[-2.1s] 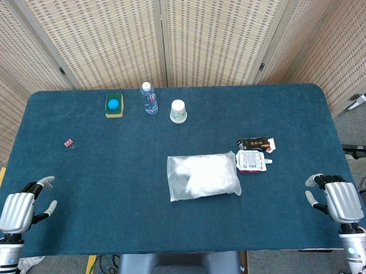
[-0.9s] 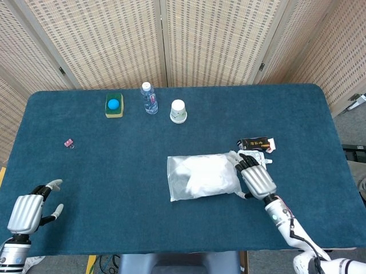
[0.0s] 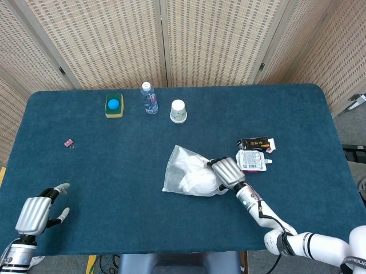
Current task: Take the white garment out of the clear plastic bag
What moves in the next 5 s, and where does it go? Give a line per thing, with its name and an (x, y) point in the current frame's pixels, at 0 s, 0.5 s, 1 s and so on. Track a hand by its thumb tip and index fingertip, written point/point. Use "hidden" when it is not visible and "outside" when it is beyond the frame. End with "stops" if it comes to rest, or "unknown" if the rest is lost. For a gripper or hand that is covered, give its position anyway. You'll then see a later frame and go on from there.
clear plastic bag: (195, 173) (190, 172) (180, 175) (172, 172) (166, 172) (164, 174) (164, 176) (163, 177) (163, 177) (162, 180) (163, 182)
white garment: (200, 176) (195, 175) (185, 176) (178, 174) (173, 173) (172, 175) (172, 177) (171, 178) (171, 178) (171, 181) (170, 182)
left robot hand: (68, 209)/(69, 185) (70, 203)/(71, 180) (81, 186)/(82, 163) (100, 184)/(101, 164) (113, 185)/(116, 163) (122, 186)/(125, 163) (128, 189)/(131, 165) (123, 184)/(126, 162) (129, 195)/(131, 170) (132, 201)/(136, 172) (136, 206)/(142, 176)
right robot hand: (216, 191)/(206, 166) (211, 190)/(200, 167) (202, 188)/(191, 171) (199, 185)/(188, 168) (197, 185)/(185, 169) (195, 187)/(183, 171) (194, 188)/(182, 172) (194, 188)/(181, 173) (194, 188)/(181, 172) (193, 190)/(180, 174) (192, 191)/(178, 176)

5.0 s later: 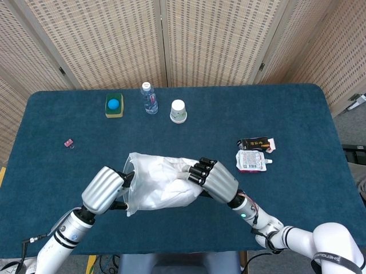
clear plastic bag: (163, 182) (166, 183) (166, 181) (166, 175) (171, 168) (176, 165) (179, 172) (166, 182) (152, 183) stops
white garment: (170, 182) (171, 183) (170, 182) (171, 178) (171, 173) (171, 171) (169, 174) (158, 180) (149, 183) stops
left robot hand: (136, 206)/(142, 176) (144, 207)/(149, 183) (144, 201)/(147, 185) (136, 188)/(137, 178) (125, 177)/(125, 173) (117, 174)/(116, 170) (111, 173)/(111, 170) (109, 177)/(108, 173) (109, 180)/(108, 176) stops
right robot hand: (192, 191)/(178, 176) (191, 191)/(177, 176) (192, 190)/(179, 174) (196, 187)/(183, 170) (200, 183)/(189, 166) (205, 182)/(193, 162) (212, 178)/(197, 153) (217, 175)/(203, 149) (218, 179)/(205, 156) (204, 195)/(190, 177) (193, 200)/(179, 184)

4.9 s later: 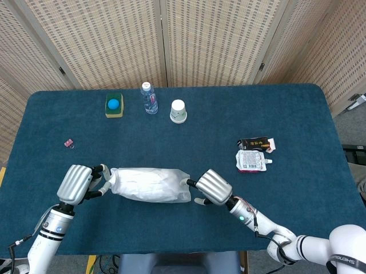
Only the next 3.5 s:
clear plastic bag: (152, 184) (152, 185) (157, 185) (175, 175) (207, 160) (228, 150) (225, 149) (224, 153)
white garment: (149, 184) (148, 185) (148, 184) (150, 175) (153, 165) (149, 167) stops
left robot hand: (110, 183)/(109, 179) (108, 183)/(108, 179) (104, 182)/(104, 178) (94, 176)/(93, 172) (94, 172)/(93, 169) (94, 174)/(93, 170) (93, 180)/(90, 161) (91, 187)/(84, 146)
right robot hand: (195, 200)/(181, 183) (188, 200)/(177, 187) (189, 194)/(182, 186) (210, 180)/(205, 173) (243, 160)/(241, 150) (258, 155)/(253, 138) (257, 162)/(248, 132) (257, 164)/(249, 127)

